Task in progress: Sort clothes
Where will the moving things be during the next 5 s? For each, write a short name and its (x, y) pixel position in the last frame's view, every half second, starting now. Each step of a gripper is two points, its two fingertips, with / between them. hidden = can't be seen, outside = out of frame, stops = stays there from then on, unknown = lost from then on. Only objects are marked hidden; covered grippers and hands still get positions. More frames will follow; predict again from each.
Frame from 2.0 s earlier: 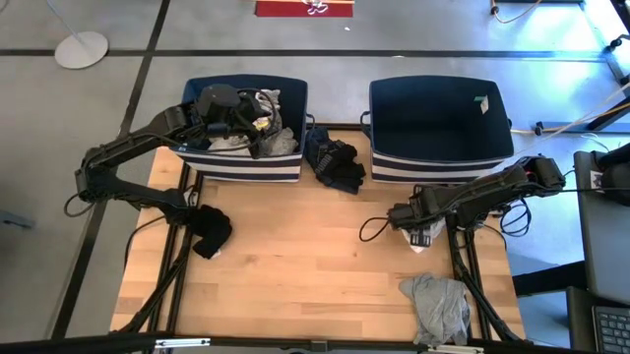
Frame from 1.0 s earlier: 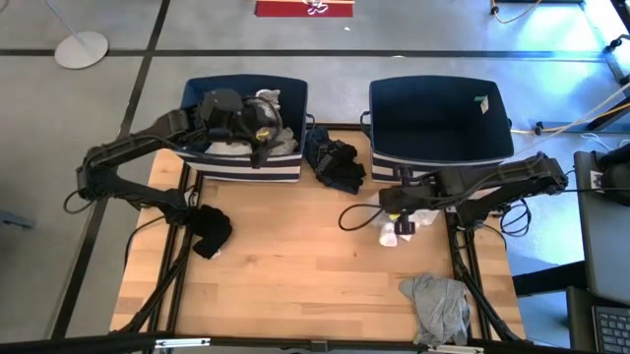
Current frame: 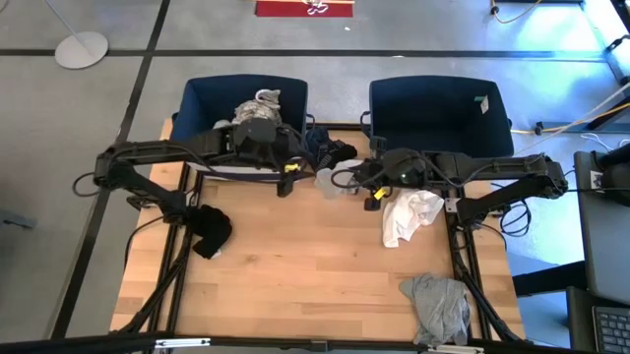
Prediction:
small grey cloth: (339, 180) (337, 181) (336, 182) (334, 181) (318, 169) (293, 148) (269, 128) (267, 123) (274, 127) (282, 142) (282, 142)
robot's left gripper: (313, 158)/(314, 174) (329, 166)/(330, 182) (334, 174)/(335, 184) (334, 180)/(334, 180) (323, 161)/(323, 161) (288, 109)/(288, 110) (266, 106)/(267, 106) (260, 115)/(260, 116) (256, 108)/(261, 116) (253, 122)/(259, 131) (258, 126)/(263, 136)
robot's right gripper: (347, 172)/(347, 171) (338, 173)/(338, 172) (332, 174)/(332, 173) (333, 178)/(334, 168) (371, 175)/(374, 156) (395, 186)/(401, 171) (393, 196)/(400, 183) (390, 204)/(397, 191) (392, 210)/(398, 198) (396, 220)/(403, 210) (399, 225)/(407, 216)

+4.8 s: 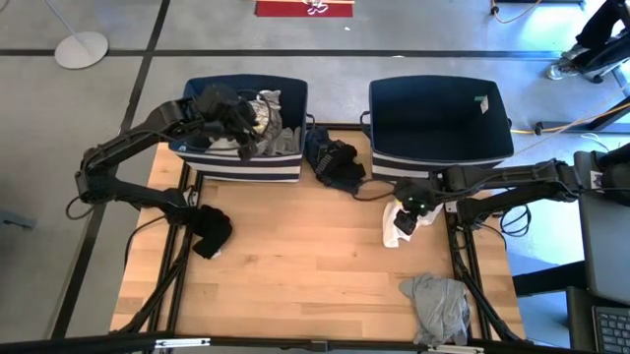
white cloth: (411, 216) (410, 215) (409, 214) (408, 213) (403, 216) (377, 217) (352, 212) (337, 200) (326, 202) stops
robot's left gripper: (258, 125)/(263, 136) (258, 126)/(263, 136) (258, 126)/(263, 136) (258, 126)/(263, 136) (259, 126)/(264, 137) (267, 136)/(271, 147) (289, 155)/(290, 168) (299, 173)/(299, 187) (313, 181)/(311, 195) (318, 185)/(315, 201) (321, 185)/(318, 202)
robot's right gripper: (395, 221)/(403, 211) (395, 234)/(404, 225) (387, 219)/(397, 212) (390, 221)/(398, 215) (389, 220)/(390, 218) (369, 223)/(369, 222) (351, 213)/(351, 213) (338, 202)/(337, 202) (332, 207)/(331, 206) (329, 205)/(329, 204) (323, 208)/(323, 208)

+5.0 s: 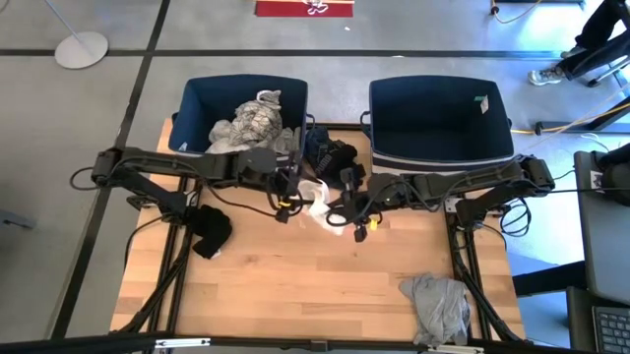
white cloth: (322, 205) (320, 205) (320, 206) (324, 202) (326, 183) (305, 143) (278, 100) (270, 105) (264, 127) (259, 134) (257, 135)
robot's left gripper: (321, 185)/(318, 202) (319, 193)/(315, 209) (321, 194)/(317, 208) (319, 196)/(319, 198) (315, 177)/(315, 179) (294, 124)/(295, 127) (263, 86)/(265, 88) (255, 101)/(258, 104) (248, 107)/(257, 117) (271, 122)/(276, 138) (290, 188)/(289, 205)
robot's right gripper: (323, 208)/(323, 208) (323, 202)/(323, 201) (320, 196)/(320, 195) (321, 195)/(321, 190) (361, 194)/(363, 175) (385, 216)/(386, 199) (385, 218)/(386, 202) (384, 221)/(386, 206) (385, 224)/(387, 209) (385, 225)/(387, 210) (389, 234)/(391, 219)

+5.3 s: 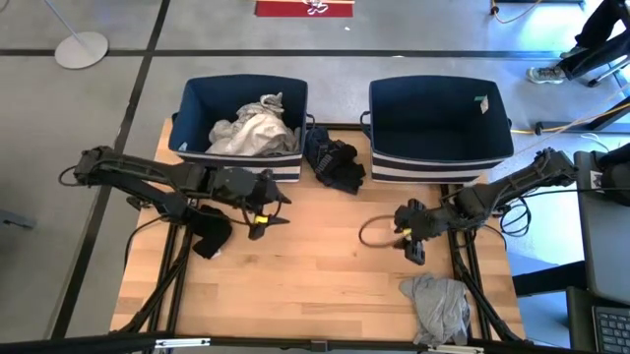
large grey shirt: (438, 308) (438, 308) (438, 308) (439, 309) (424, 301) (371, 266) (334, 241) stops
robot's left gripper: (291, 204)/(289, 221) (294, 212)/(293, 229) (295, 211)/(294, 227) (295, 211)/(294, 227) (295, 210)/(294, 227) (297, 213)/(296, 230) (301, 218)/(300, 234) (311, 216)/(312, 231) (320, 220)/(322, 234) (323, 223)/(325, 236) (323, 231)/(323, 232)
robot's right gripper: (393, 248)/(395, 235) (407, 278)/(410, 265) (430, 300)/(438, 288) (427, 305)/(432, 293) (404, 290)/(404, 289) (354, 254)/(355, 252) (328, 231)/(330, 223) (335, 237)/(337, 222) (349, 237)/(353, 224) (343, 239)/(346, 227) (341, 240)/(346, 227)

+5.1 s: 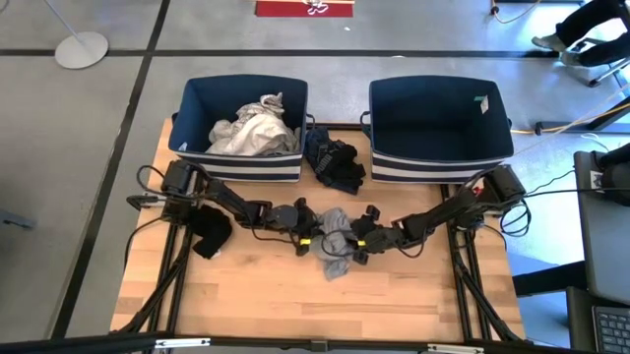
large grey shirt: (334, 241) (319, 210) (304, 180) (289, 149) (257, 98) (244, 88) (254, 110) (250, 122) (244, 129) stops
robot's left gripper: (322, 231)/(322, 233) (316, 218)/(316, 220) (296, 177)/(297, 180) (271, 127)/(272, 130) (222, 52)/(226, 55) (213, 20)/(217, 22) (245, 63)/(248, 65) (242, 109)/(244, 111) (238, 112)/(244, 118) (237, 108)/(246, 119) (256, 146)/(258, 159)

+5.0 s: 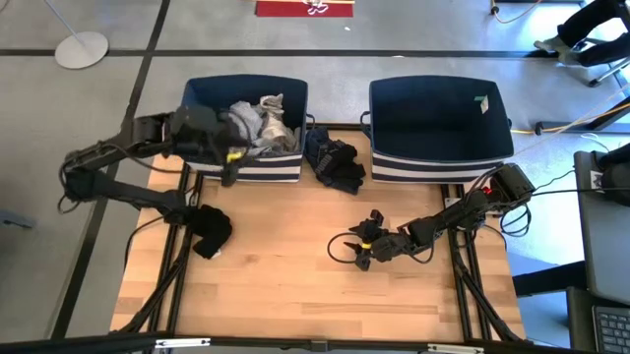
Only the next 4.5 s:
black garment with white tag: (211, 231) (211, 231) (211, 231) (211, 231) (211, 231) (228, 230) (257, 228) (282, 227) (294, 225) (305, 223)
robot's left gripper: (256, 146)/(258, 159) (260, 192)/(259, 206) (258, 206)/(256, 220) (255, 213)/(255, 225) (220, 218)/(225, 227) (215, 223)/(220, 233) (247, 239)/(247, 240) (288, 230)/(288, 230) (302, 225)/(302, 225) (303, 224)/(303, 225)
robot's right gripper: (344, 243)/(348, 231) (343, 243)/(347, 231) (332, 227)/(337, 214) (325, 212)/(330, 198) (324, 214)/(329, 200) (324, 214)/(329, 201) (323, 226)/(326, 211) (313, 232)/(315, 217) (304, 235)/(307, 215) (301, 228)/(303, 217)

